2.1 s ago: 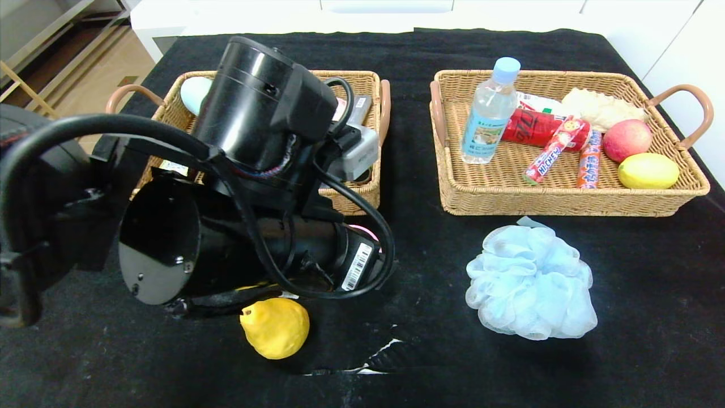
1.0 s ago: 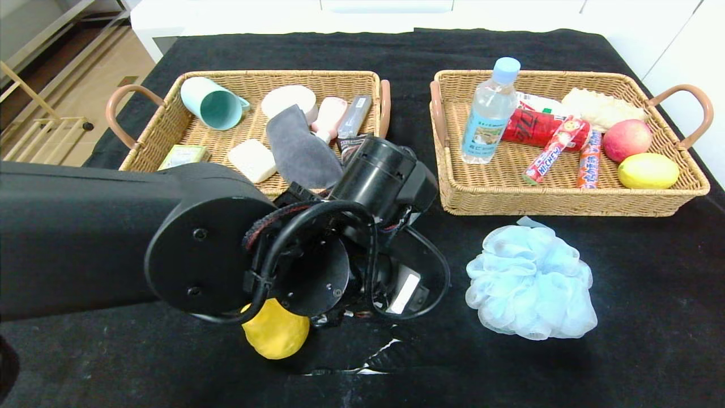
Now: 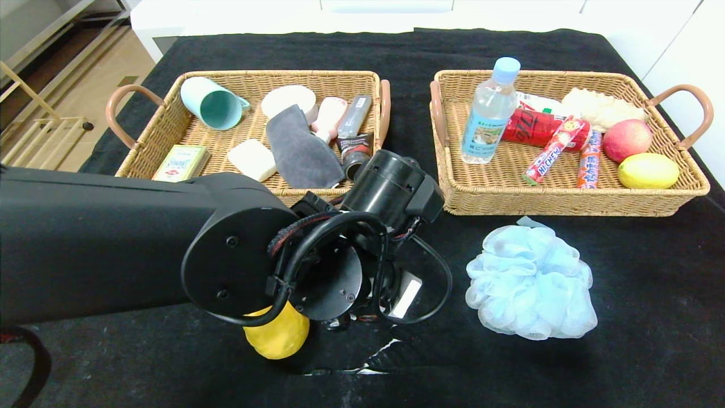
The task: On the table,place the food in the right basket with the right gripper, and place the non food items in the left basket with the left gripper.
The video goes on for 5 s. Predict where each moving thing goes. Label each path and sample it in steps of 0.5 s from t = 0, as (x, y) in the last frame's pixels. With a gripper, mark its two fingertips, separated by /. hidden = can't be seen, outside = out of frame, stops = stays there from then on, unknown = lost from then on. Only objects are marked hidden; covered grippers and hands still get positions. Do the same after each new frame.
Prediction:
pink cup: hidden hidden hidden hidden hidden hidden (244, 158) (213, 132) (216, 134) (220, 139) (221, 149)
robot's left gripper: (377, 265)/(404, 282) (388, 275)/(394, 278) (388, 277)/(394, 280) (384, 273)/(389, 277) (375, 254)/(381, 258) (350, 212)/(356, 215) (286, 151)/(292, 153) (250, 114)/(256, 116) (244, 124)/(250, 125) (252, 121)/(258, 122) (248, 127)/(278, 134)

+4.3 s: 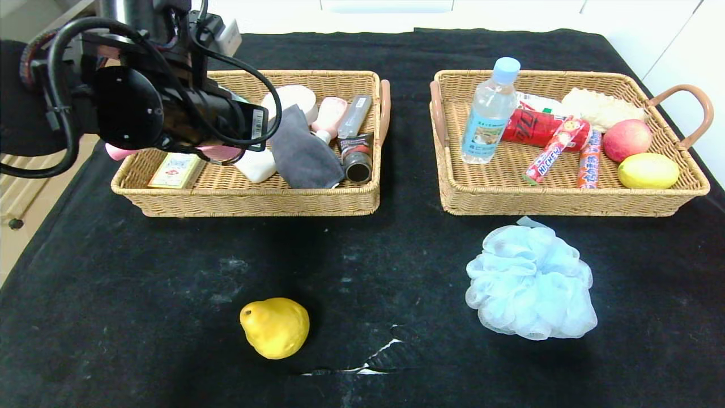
pink cup: (220, 136) (221, 146) (221, 155) (222, 164) stops
robot's left gripper: (248, 122)/(254, 123) (253, 127)/(270, 131) (240, 125)/(286, 135) (225, 116)/(287, 131) (197, 164)/(271, 179) (213, 243)/(288, 255) (239, 288)/(311, 304) (248, 305)/(317, 324) (252, 313)/(319, 333) (263, 320)/(310, 335) (263, 321)/(309, 335)

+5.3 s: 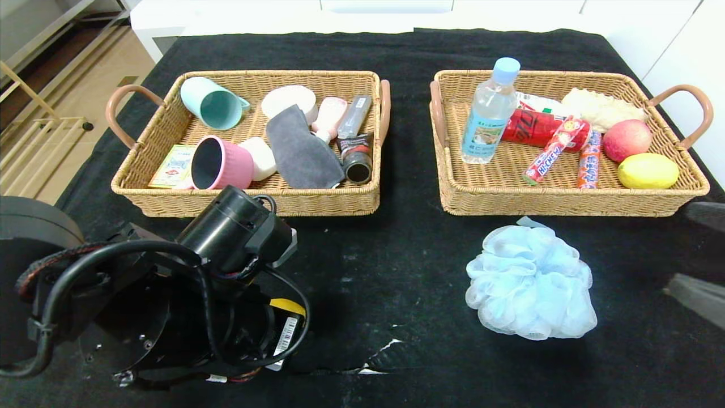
yellow pear: (275, 328) (300, 317) (325, 306) (346, 297) hidden hidden hidden hidden hidden (421, 315) (421, 315)
robot's left gripper: (262, 323)/(307, 337) (255, 316)/(302, 331) (265, 292)/(314, 308) (351, 291)/(399, 314) (396, 302)/(441, 327) (402, 305)/(446, 331) (398, 306)/(455, 341) (392, 296)/(458, 335) (364, 266)/(444, 305) (309, 268)/(382, 330) (268, 303)/(322, 387)
robot's right gripper: (709, 293)/(712, 217) (719, 294)/(720, 215) outside outside outside outside outside outside outside (691, 280)/(708, 215) (656, 271)/(685, 216)

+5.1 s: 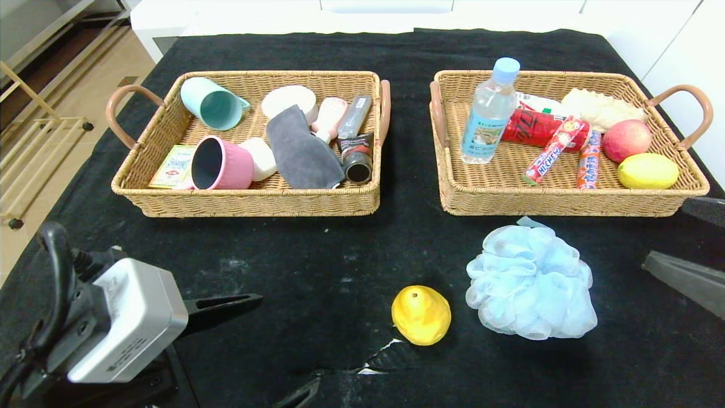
light blue bath pouf: (530, 282) (530, 282) (530, 282) (530, 282) (525, 281) (516, 280) (518, 282) (521, 283) (527, 274) (527, 224) (458, 216)
robot's left gripper: (267, 305)/(321, 390) (262, 329)/outside (253, 323)/outside (241, 315)/outside (238, 314)/outside (237, 314)/outside (237, 316)/outside (238, 317)/outside (238, 317)/outside (230, 309)/outside (213, 301)/outside
robot's right gripper: (654, 270)/(684, 215) (637, 270)/(686, 227) (614, 283)/(690, 252) (545, 271)/(631, 264) (512, 280)/(592, 278) (488, 284)/(560, 287) (500, 289)/(541, 291) (505, 290)/(538, 291) (510, 282)/(542, 283) (522, 223)/(557, 223) (423, 224)/(455, 224)

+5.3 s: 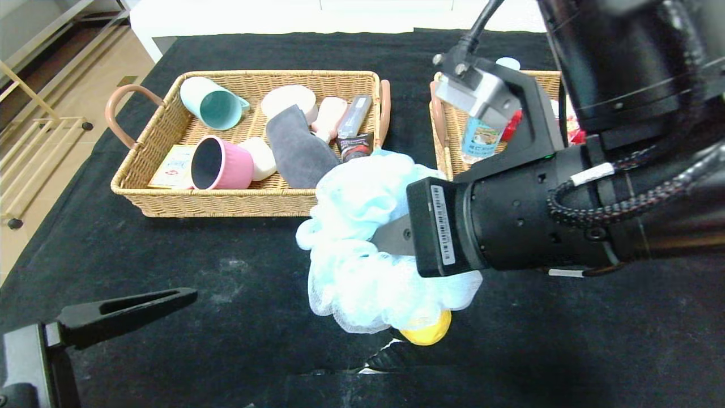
light blue bath pouf: (387, 243) (348, 256) (309, 270) (300, 277) (295, 283) (294, 289) (297, 294) stops
robot's left gripper: (205, 298)/outside (192, 292)/outside (185, 287)/(242, 407) (175, 284)/outside (175, 285)/outside (177, 288)/outside (179, 289)/outside (184, 292)/outside (194, 295)/outside (205, 293)/(262, 397) (201, 272)/(265, 355)
robot's right gripper: (365, 252)/(399, 250) (307, 263)/(343, 260) (286, 280)/(320, 277) (285, 285)/(317, 282) (273, 285)/(318, 281) (265, 282)/(330, 277) (277, 241)/(351, 245) (374, 222)/(426, 222) (489, 248)/(503, 221) (540, 290)/(546, 232) (556, 312)/(565, 243)

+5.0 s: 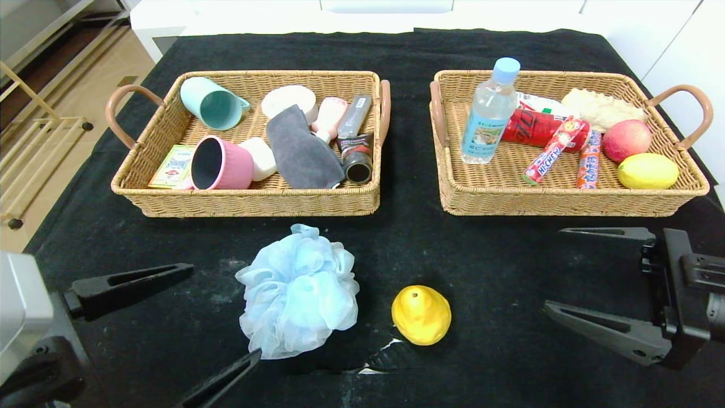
light blue bath pouf: (298, 295) (298, 295) (298, 295) (299, 296) (302, 299) (297, 296) (295, 295) (294, 294) (281, 280) (229, 225) (201, 133)
robot's left gripper: (201, 272)/(265, 355) (203, 233)/(281, 268) (231, 250)/(308, 259) (265, 277)/(337, 292) (270, 289)/(336, 301) (279, 291)/(320, 299) (284, 293)/(314, 298) (283, 293)/(312, 298) (275, 279)/(303, 284) (227, 227)/(258, 229) (200, 143)/(227, 144)
robot's right gripper: (556, 312)/(565, 243) (556, 315)/(564, 249) (558, 318)/(565, 250) (557, 319)/(564, 251) (556, 321)/(563, 252) (554, 323)/(560, 254) stops

